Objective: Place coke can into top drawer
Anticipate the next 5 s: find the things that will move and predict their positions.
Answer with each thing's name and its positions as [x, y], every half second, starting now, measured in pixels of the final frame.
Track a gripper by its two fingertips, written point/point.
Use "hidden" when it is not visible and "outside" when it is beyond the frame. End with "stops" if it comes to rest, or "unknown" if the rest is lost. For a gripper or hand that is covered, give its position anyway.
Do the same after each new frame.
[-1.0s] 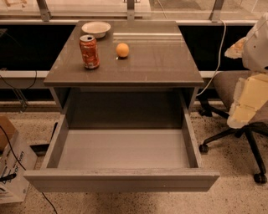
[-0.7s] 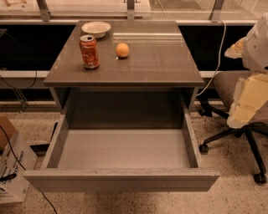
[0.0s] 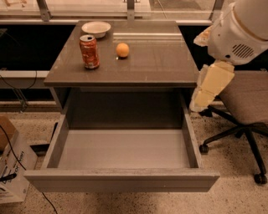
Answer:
red coke can: [90, 52] [90, 52] [90, 52] [90, 52] [90, 52] [90, 52] [90, 52] [90, 52] [90, 52] [88, 50] [96, 46]
robot gripper: [196, 109]/[196, 41] [168, 94]/[169, 35] [141, 80]/[142, 29] [133, 76]/[135, 28] [126, 73]/[128, 27] [109, 73]/[116, 30] [98, 71]/[109, 32] [88, 65]/[99, 34] [78, 59]/[88, 36] [80, 50]/[87, 35] [88, 46]/[95, 31]

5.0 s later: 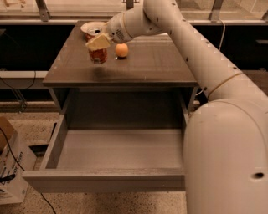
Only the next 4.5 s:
red coke can: [96, 46] [108, 51] [116, 73] [117, 101] [113, 118] [113, 125] [113, 127] [113, 129] stops
robot gripper: [88, 46]/[95, 31] [97, 50]/[106, 35] [105, 71]/[113, 56] [105, 102]/[113, 86] [102, 121]/[109, 105] [103, 128]/[108, 112] [104, 132]/[109, 115] [104, 134]/[109, 117] stops

